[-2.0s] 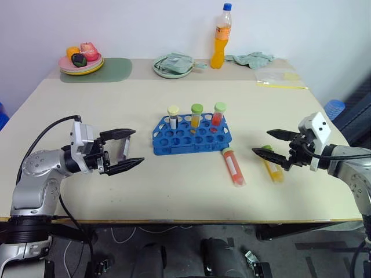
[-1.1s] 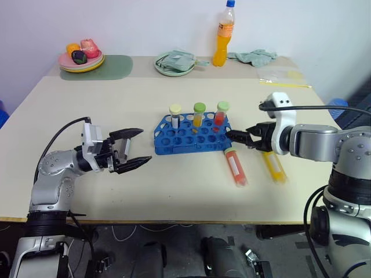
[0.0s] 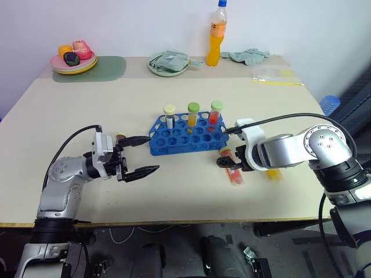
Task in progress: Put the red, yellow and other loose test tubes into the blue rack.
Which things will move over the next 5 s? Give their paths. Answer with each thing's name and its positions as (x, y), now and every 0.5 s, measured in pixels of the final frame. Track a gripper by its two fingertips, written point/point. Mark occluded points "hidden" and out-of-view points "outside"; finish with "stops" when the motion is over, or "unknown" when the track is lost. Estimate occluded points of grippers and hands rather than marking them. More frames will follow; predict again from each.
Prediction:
red test tube with light green cap: (231, 166) (230, 166) (230, 166) (219, 175) (206, 105) (209, 117) (214, 119) (214, 121) (216, 121) (218, 125) (218, 127)
left gripper: (152, 138)/(160, 166) (152, 144)/(161, 172) (152, 147)/(161, 175) (152, 140)/(162, 168) (146, 130)/(154, 156) (139, 125)/(147, 153) (136, 126)/(144, 152) (134, 126)/(142, 153) (136, 124)/(145, 151) (139, 121)/(148, 149) (142, 123)/(151, 151)
right gripper: (217, 162)/(235, 154) (219, 166)/(234, 158) (225, 168)/(230, 162) (212, 179)/(221, 170) (197, 109)/(213, 105) (201, 120)/(215, 117) (206, 121)/(219, 119) (207, 124)/(220, 122) (209, 124)/(222, 121) (210, 126)/(223, 124) (225, 129)/(242, 125)

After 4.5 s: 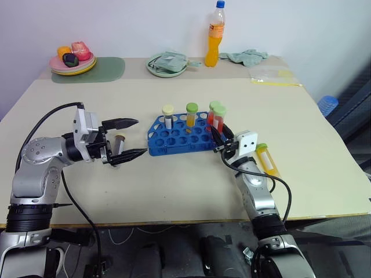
yellow test tube with green cap: (268, 162) (268, 162) (267, 162) (268, 162) (268, 162) (270, 161) (236, 172) (197, 122) (189, 126) (192, 125) (192, 129)
left gripper: (139, 121)/(148, 149) (142, 123)/(151, 151) (145, 124)/(154, 152) (149, 127)/(157, 155) (148, 133)/(158, 160) (146, 133)/(156, 160) (145, 131)/(155, 158) (143, 126)/(152, 153) stops
right gripper: (210, 126)/(223, 124) (225, 129)/(242, 125) (240, 132)/(262, 126) (257, 143)/(280, 135) (255, 162)/(277, 152) (262, 162)/(269, 154) (228, 175)/(238, 166) (189, 120)/(203, 118) (182, 125)/(195, 122) (185, 123)/(198, 121) (187, 129)/(201, 124)

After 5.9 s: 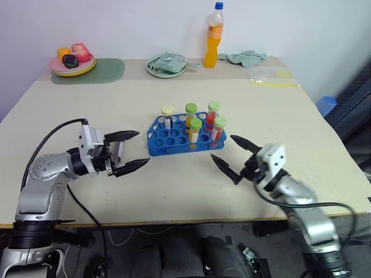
dark test tube with cream cap: (118, 150) (119, 150) (122, 149) (121, 149) (120, 149) (118, 147) (129, 116) (139, 97) (156, 110) (173, 124) (179, 127)
left gripper: (140, 133)/(150, 158) (127, 135)/(131, 149) (114, 134)/(110, 136) (121, 144)/(117, 143) (127, 146)/(119, 145) (127, 143)/(118, 144) (129, 111)/(133, 113) (133, 92)/(147, 95) (151, 104)/(164, 110) (170, 117)/(180, 125) (176, 121)/(186, 130)
right gripper: (210, 154)/(230, 136) (211, 155)/(224, 129) (208, 157)/(215, 126) (202, 155)/(209, 125) (202, 152)/(211, 124) (203, 149)/(213, 121) (204, 145)/(216, 119) (206, 145)/(219, 121) (217, 144)/(232, 120) (219, 143)/(234, 119) (220, 140)/(236, 116)

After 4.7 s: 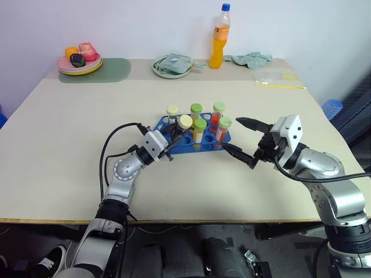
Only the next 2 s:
dark test tube with cream cap: (180, 129) (178, 128) (174, 136) stops
left gripper: (177, 122)/(187, 131) (173, 120)/(185, 129) (160, 118)/(180, 130) (141, 129)/(157, 148) (130, 140)/(141, 164)
right gripper: (220, 142)/(235, 119) (220, 139)/(236, 115) (220, 139)/(237, 115) (230, 147)/(245, 123) (240, 158)/(254, 134)

